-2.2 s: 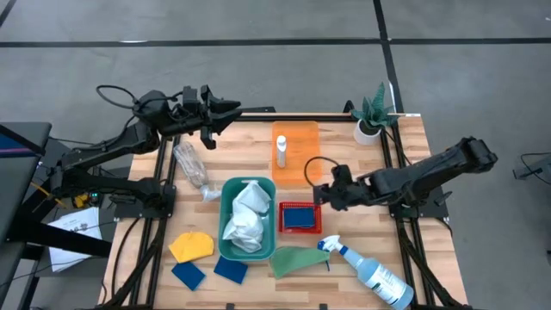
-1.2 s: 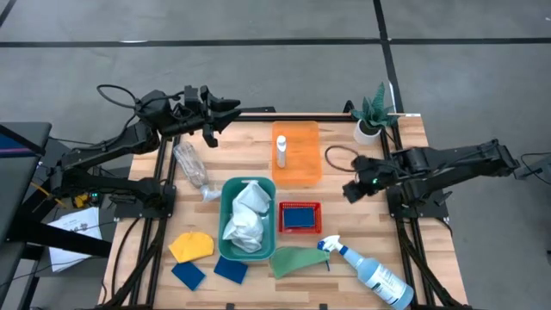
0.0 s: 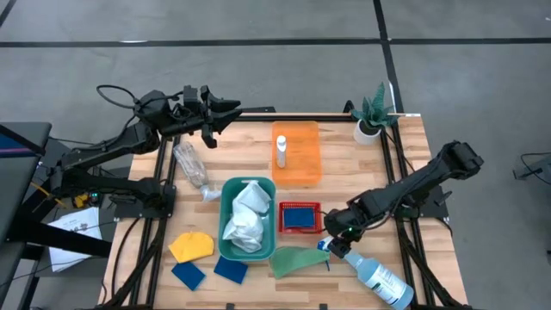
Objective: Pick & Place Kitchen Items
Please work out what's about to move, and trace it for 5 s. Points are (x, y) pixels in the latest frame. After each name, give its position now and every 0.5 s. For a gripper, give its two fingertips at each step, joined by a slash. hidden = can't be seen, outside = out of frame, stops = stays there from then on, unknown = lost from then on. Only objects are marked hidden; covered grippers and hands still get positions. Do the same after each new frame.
blue spray bottle: (377, 277) (377, 277) (377, 277) (377, 277) (377, 277) (378, 277) (371, 273) (363, 268) (352, 260) (338, 235) (334, 213)
robot's right gripper: (339, 253)/(347, 244) (342, 254)/(350, 245) (341, 259)/(349, 249) (339, 260)/(346, 250) (338, 259)/(343, 253) (342, 256)/(347, 251) (341, 248)/(345, 244) (339, 240)/(343, 235) (339, 232)/(343, 229) (336, 200)/(340, 196) (342, 187)/(345, 183)

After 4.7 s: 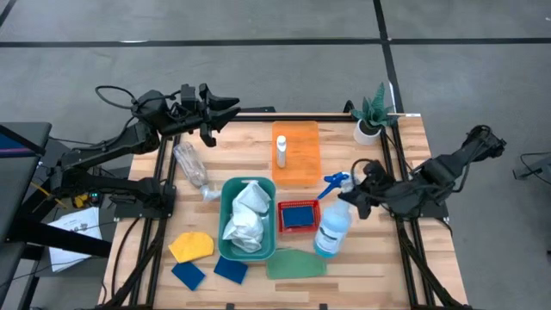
blue spray bottle: (333, 223) (334, 207) (333, 184) (334, 160) (324, 141) (314, 126) (307, 123) stops
robot's right gripper: (339, 195)/(342, 191) (343, 178)/(345, 174) (341, 159)/(344, 154) (340, 139)/(345, 134) (321, 124)/(326, 119) (316, 109)/(320, 104) (304, 107)/(308, 101) stops

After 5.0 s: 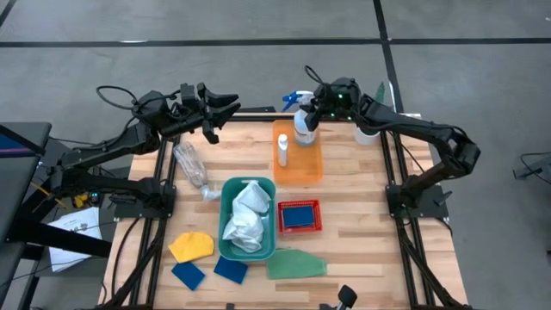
robot's left gripper: (239, 96)/(241, 103) (239, 96)/(241, 103) (239, 96)/(241, 103) (239, 98)/(241, 105) (240, 100)/(242, 107) (241, 102)/(243, 109) (243, 112)/(245, 118) (243, 142)/(246, 150) (222, 194)/(224, 202) (189, 207)/(196, 212) (177, 217)/(187, 221)
robot's right gripper: (300, 106)/(304, 101) (297, 108)/(301, 103) (297, 116)/(306, 107) (305, 111)/(315, 102) (321, 120)/(331, 111) (335, 130)/(345, 122) (340, 136)/(351, 127) stops

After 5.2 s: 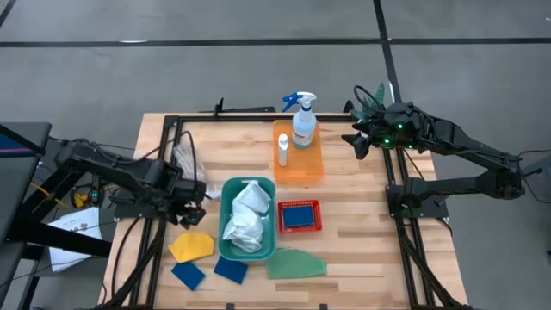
yellow cloth: (192, 246) (192, 246) (192, 246) (192, 246) (192, 246) (192, 246) (192, 246) (193, 247) (194, 244) (194, 251) (194, 264)
robot's left gripper: (176, 225)/(186, 229) (176, 237)/(187, 239) (178, 244)/(190, 245) (179, 245)/(191, 247) (182, 247)/(193, 249) (183, 246)/(194, 248) (183, 245)/(193, 247) (186, 245)/(189, 246) (189, 243)/(189, 244) (194, 240)/(194, 240) (197, 245)/(198, 245)

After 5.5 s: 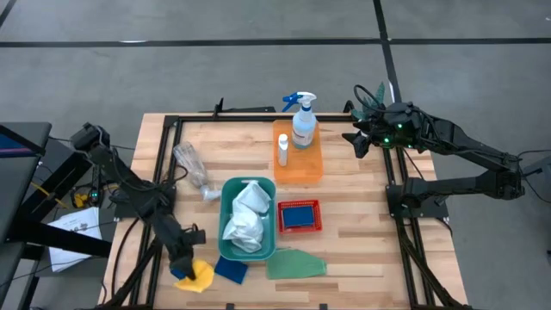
yellow cloth: (195, 276) (207, 253) (220, 230) (233, 208) (260, 180) (280, 177) (270, 217) (258, 226) (249, 233) stops
robot's left gripper: (193, 280)/(193, 280) (205, 263)/(204, 263) (222, 230)/(222, 230) (233, 213)/(233, 213) (264, 182)/(264, 182) (280, 178)/(280, 178) (260, 218)/(260, 219) (250, 227)/(250, 228) (244, 229)/(244, 230) stops

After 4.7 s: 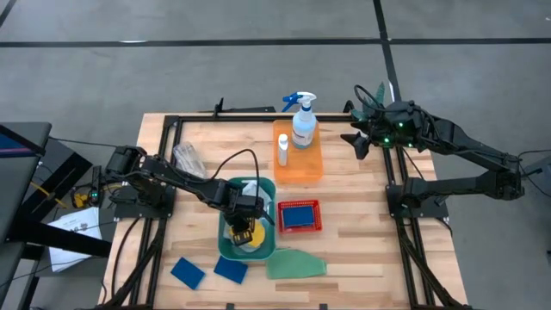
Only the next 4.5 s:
robot's left gripper: (244, 229)/(245, 231) (244, 226)/(246, 234) (249, 214)/(251, 225) (246, 181)/(251, 191) (232, 158)/(239, 167) (218, 159)/(225, 168) (212, 168)/(218, 178) (209, 178)/(214, 188) (195, 219)/(201, 226) (185, 237)/(192, 244)
robot's right gripper: (340, 136)/(350, 125) (340, 136)/(350, 125) (340, 136)/(349, 125) (340, 136)/(350, 125) (341, 137)/(351, 126) (343, 131)/(354, 122) (330, 139)/(342, 133) (326, 138)/(338, 132) (333, 131)/(345, 126) (333, 132)/(345, 126)

